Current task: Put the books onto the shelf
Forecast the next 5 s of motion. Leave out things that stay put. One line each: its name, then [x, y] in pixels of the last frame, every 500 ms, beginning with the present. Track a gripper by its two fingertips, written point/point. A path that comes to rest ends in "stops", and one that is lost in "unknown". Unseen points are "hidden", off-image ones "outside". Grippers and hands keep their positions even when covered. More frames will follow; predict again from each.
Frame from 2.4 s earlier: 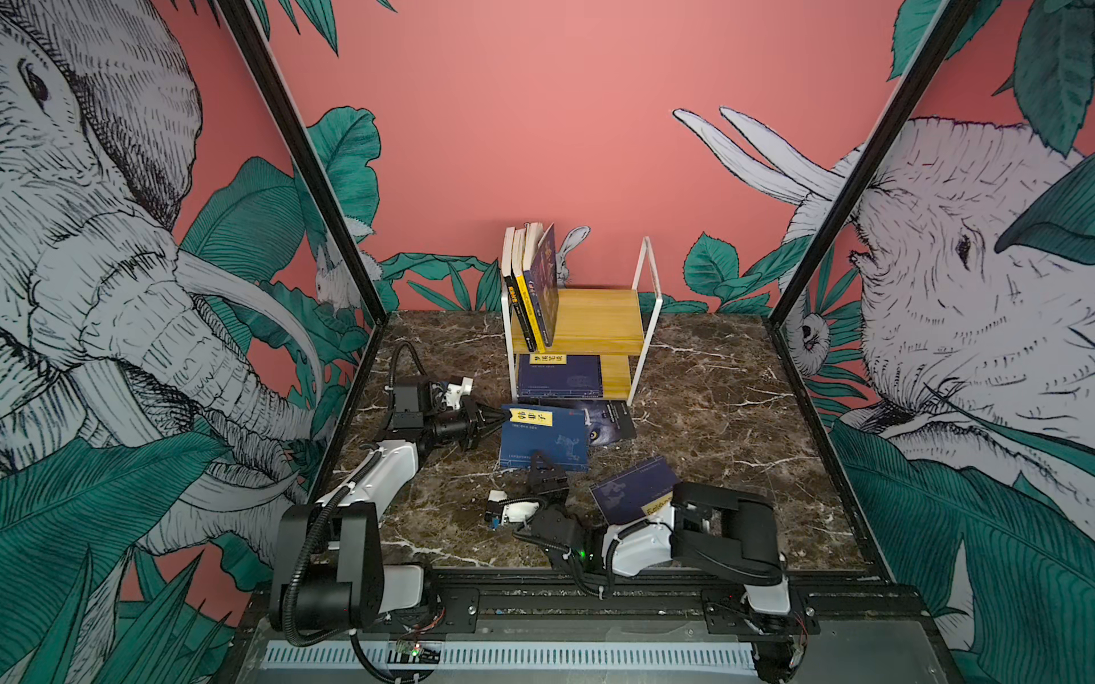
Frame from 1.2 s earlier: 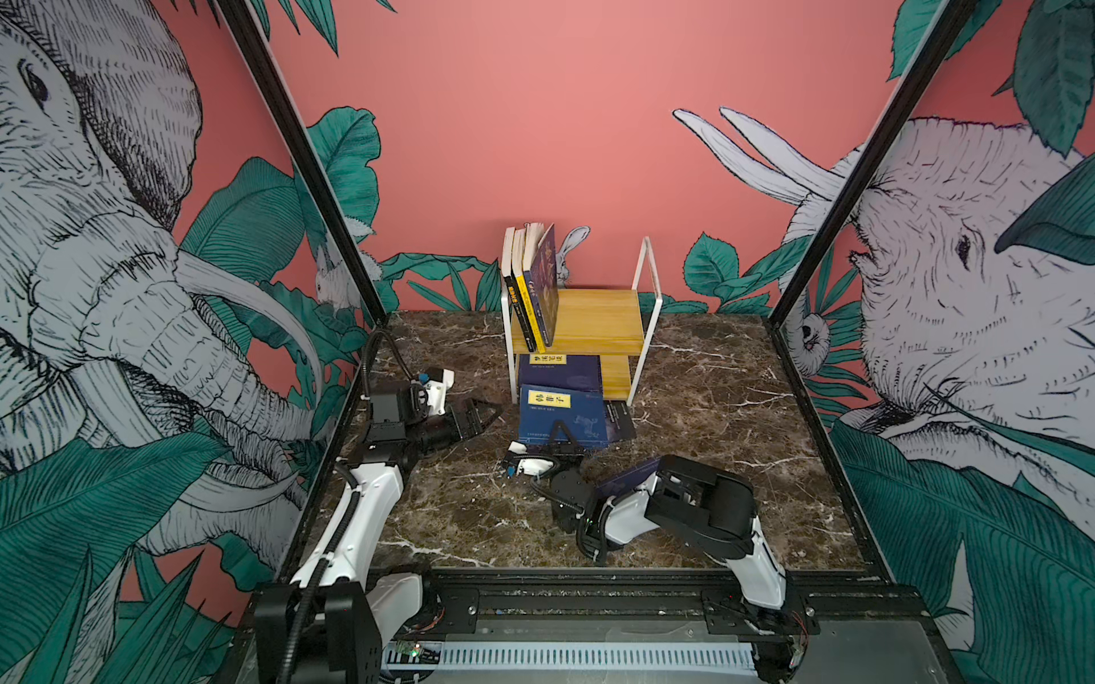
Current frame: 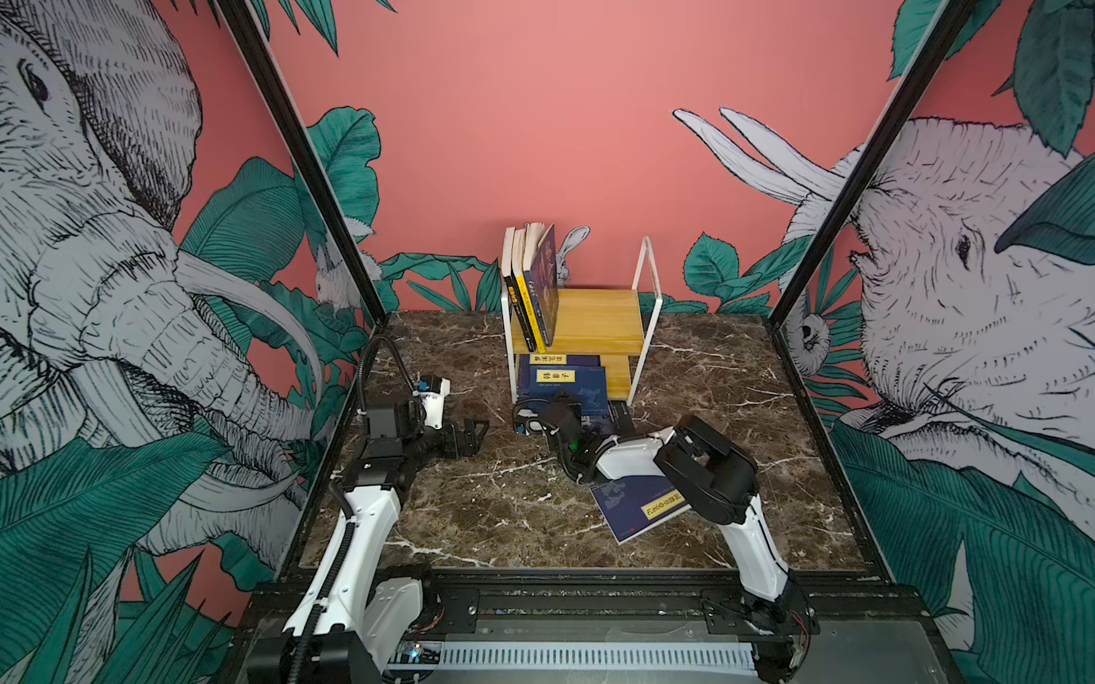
robot's right gripper: [560, 405]/[561, 391] [556, 405]/[556, 380] [552, 392]/[552, 366] [558, 411]/[557, 379] [580, 413]/[580, 384] [581, 398]/[582, 373] [585, 419]/[586, 390] [590, 405]/[591, 384] [584, 398]/[586, 378] [561, 408]/[565, 381] [538, 409]/[541, 385]

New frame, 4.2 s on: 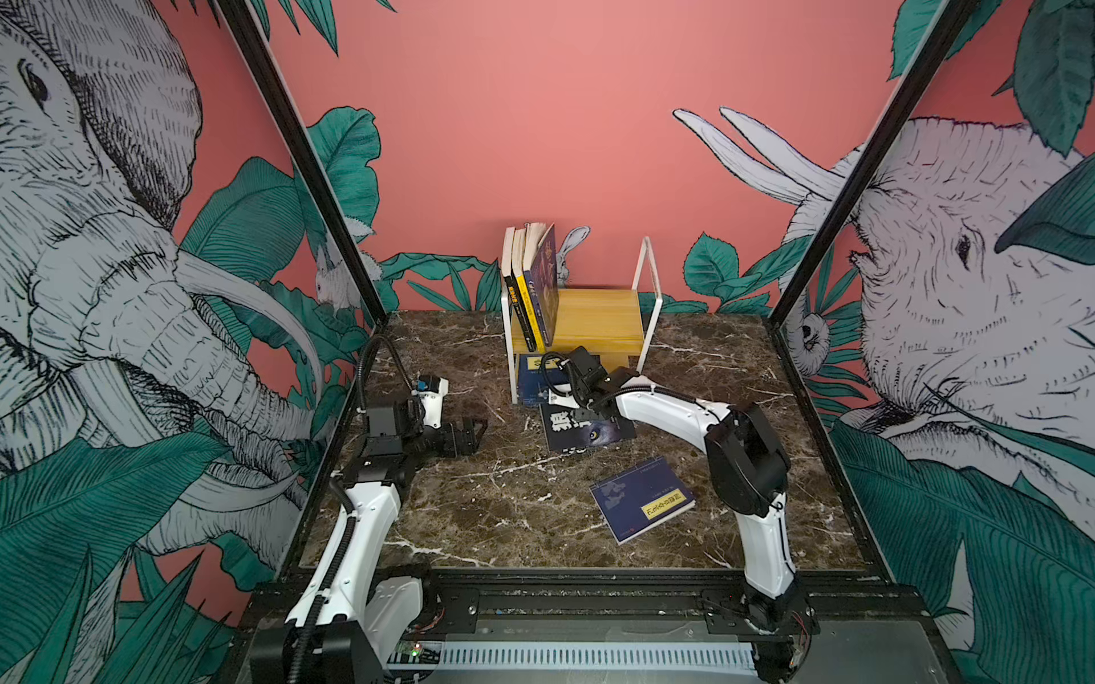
robot's right gripper: [581, 407]/[583, 381] [545, 408]/[549, 381] [536, 403]/[539, 382] [535, 404]/[539, 381] [537, 404]/[540, 385] [533, 394]/[537, 378] [536, 397]/[540, 376] [551, 400]/[553, 384] [555, 396]/[556, 384] [562, 399]/[564, 383] [570, 394]/[572, 379]

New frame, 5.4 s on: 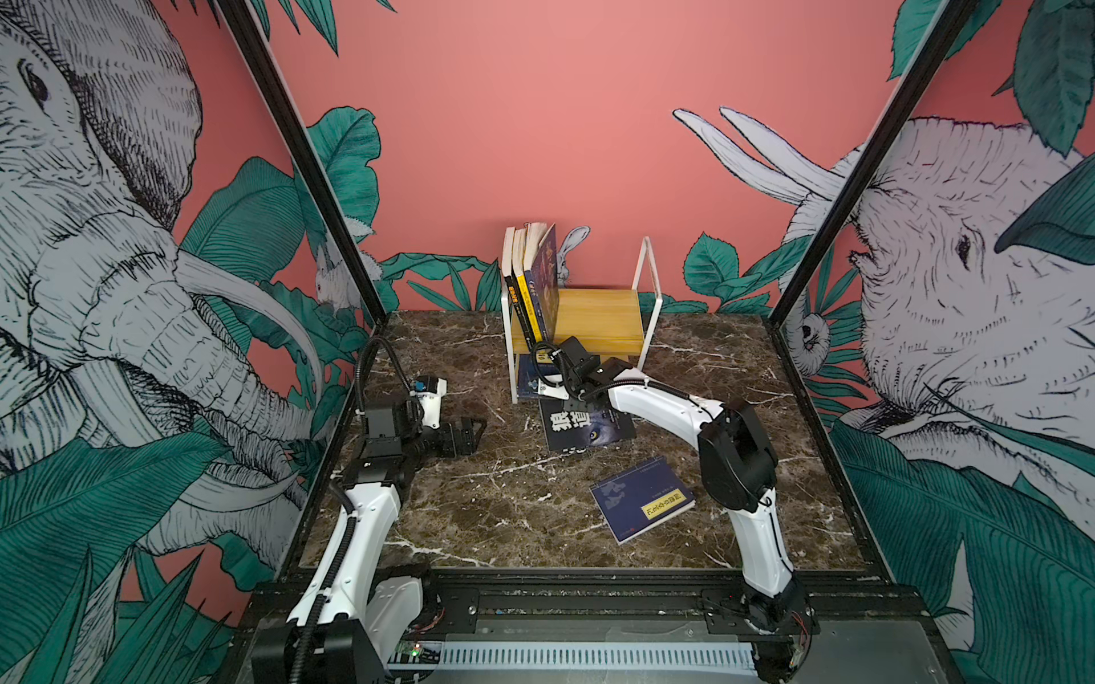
robot's right gripper: [570, 395]/[572, 379] [572, 401]/[573, 386] [574, 399]/[576, 383] [577, 397]/[578, 384] [576, 395]/[578, 383] [573, 397]/[575, 382] [542, 397]/[544, 378] [532, 396]/[534, 380] stops

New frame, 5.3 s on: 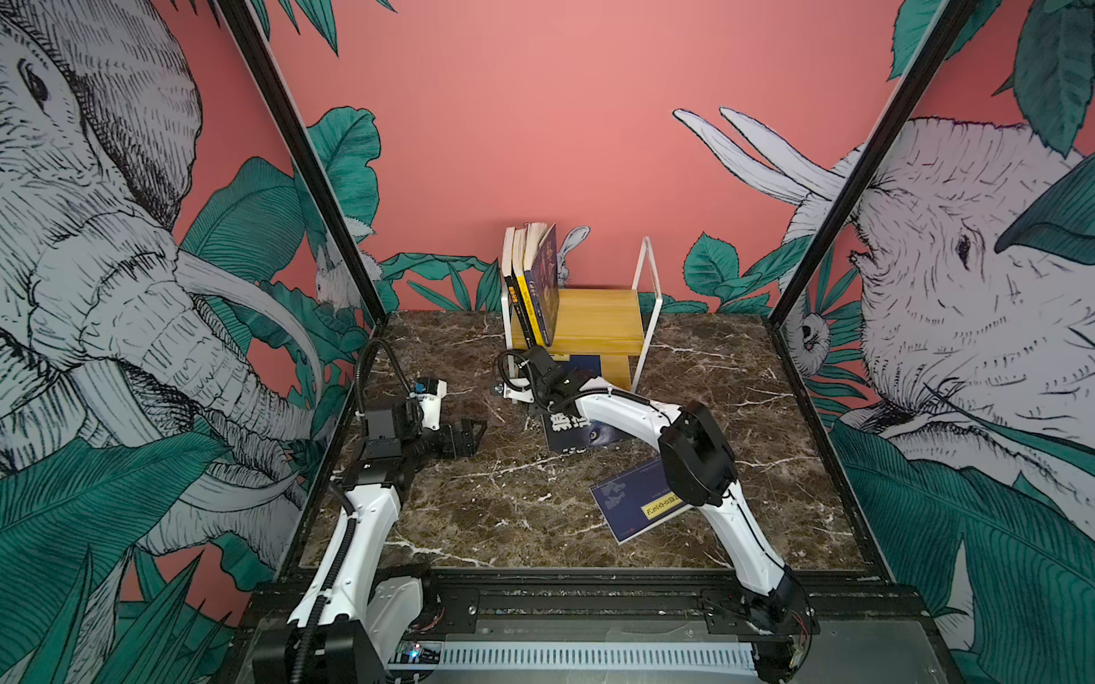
black book with white characters: [587, 424] [587, 424] [587, 424] [587, 424] [582, 425] [570, 426] [558, 453] [553, 457] [556, 452] stops
robot's left gripper: [449, 424]/[485, 424] [462, 424]/[494, 426] [500, 426]/[525, 416] [518, 446]/[538, 433] [535, 434]/[547, 426] [534, 439]/[539, 436] [509, 474]/[517, 468] [507, 464]/[520, 455] [516, 450]/[522, 445] [520, 445]/[522, 444] [518, 440]/[520, 439]
robot's right gripper: [531, 396]/[534, 378] [557, 410]/[573, 384] [636, 434]/[666, 430] [636, 420]/[652, 423] [622, 419]/[632, 422] [610, 434]/[618, 435] [592, 462]/[604, 461] [581, 454]/[595, 452] [580, 454]/[594, 453] [578, 452]/[592, 451] [582, 454]/[601, 448]

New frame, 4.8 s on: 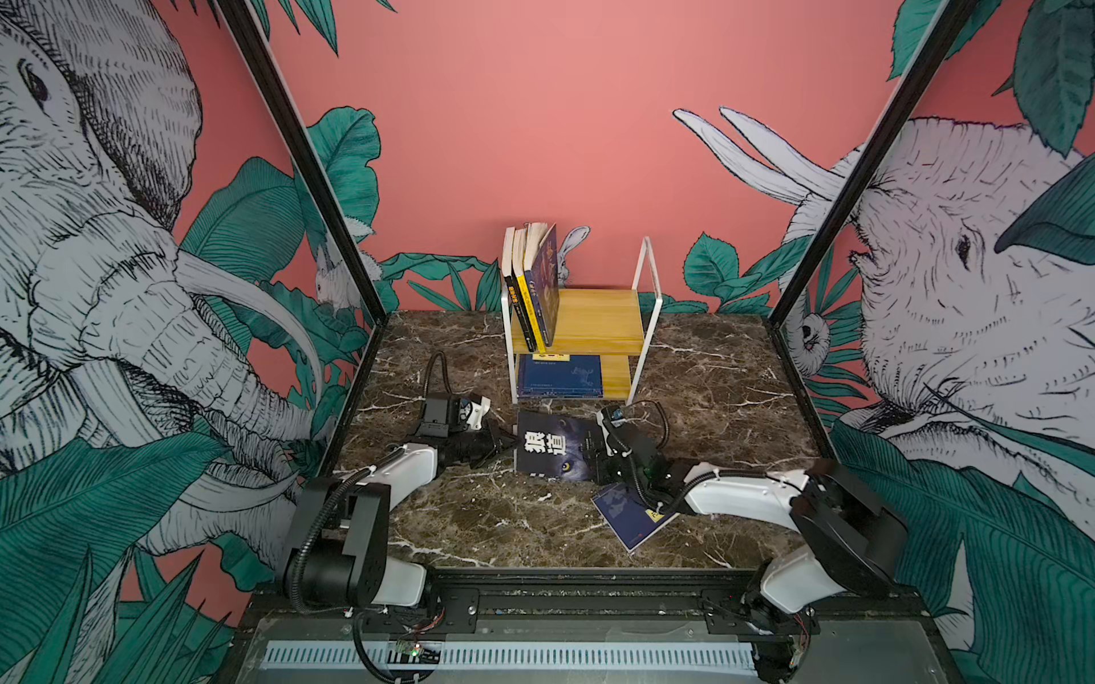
black book with white characters: [558, 446] [559, 445] [561, 445] [563, 444] [566, 432] [584, 385] [633, 301] [601, 256] [573, 274] stops
robot's left gripper: [518, 442]/[520, 441] [519, 440]/[521, 439] [519, 440]/[521, 439] [515, 440]/[521, 434] [471, 416]/[498, 411] [448, 415]/[482, 414] [448, 413]/[482, 413] [454, 411]/[490, 415] [462, 411]/[497, 419] stops
robot's right gripper: [583, 455]/[599, 451] [569, 486]/[591, 467] [554, 483]/[572, 460] [563, 466]/[566, 462] [574, 451]/[578, 447] [599, 423]/[604, 420] [626, 335]/[632, 334] [592, 272]/[598, 273] [572, 290]/[577, 290] [573, 296]/[578, 296] [569, 299]/[574, 299]

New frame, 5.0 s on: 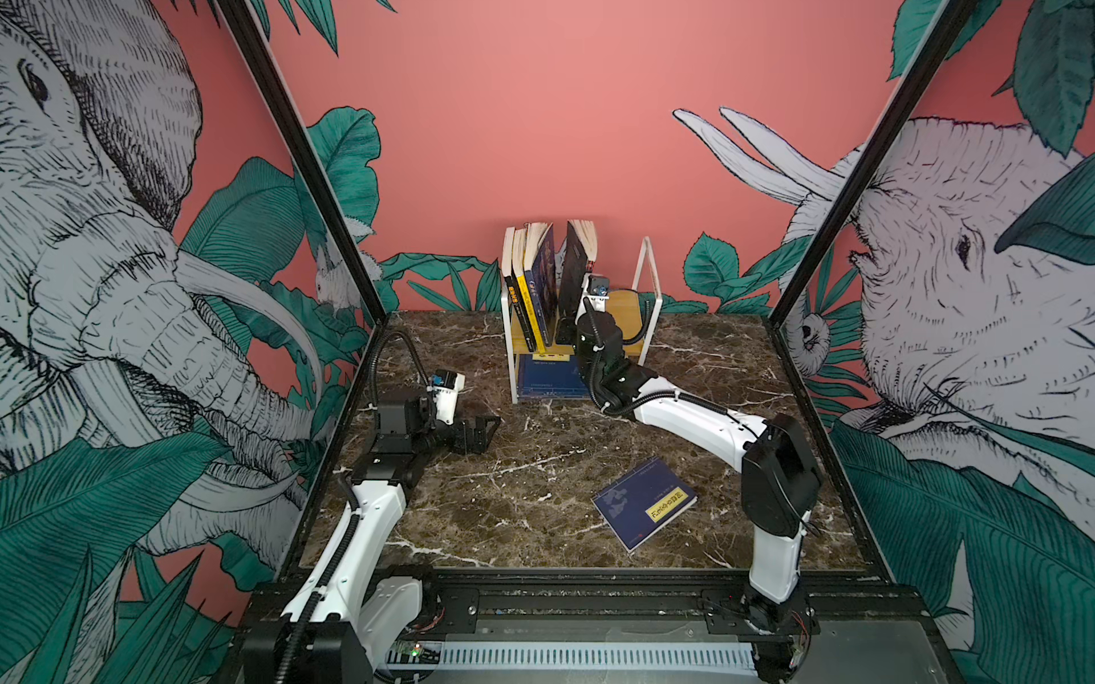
black book with white characters: [575, 280] [560, 286] [550, 289] stops
dark purple book with yellow label: [645, 504] [645, 504] [645, 504] [645, 504] [645, 504] [645, 504] [645, 504] [640, 503] [609, 496] [582, 496] [579, 496]
robot's left gripper: [464, 412]/[499, 420] [465, 412]/[500, 421] [466, 413]/[500, 421] [466, 413]/[501, 421] [469, 414]/[503, 423] [494, 428]/[521, 436] [525, 456]/[548, 464] [526, 456]/[551, 462] [529, 460]/[555, 463] [530, 469]/[557, 463] [537, 461]/[560, 455]
robot's right gripper: [569, 299]/[574, 299] [557, 304]/[562, 305] [541, 313]/[553, 311] [537, 323]/[554, 318] [569, 344]/[585, 338] [631, 407]/[663, 402] [677, 473]/[709, 480] [662, 500]/[688, 510] [636, 487]/[646, 490] [587, 465]/[598, 468] [605, 482]/[630, 484]

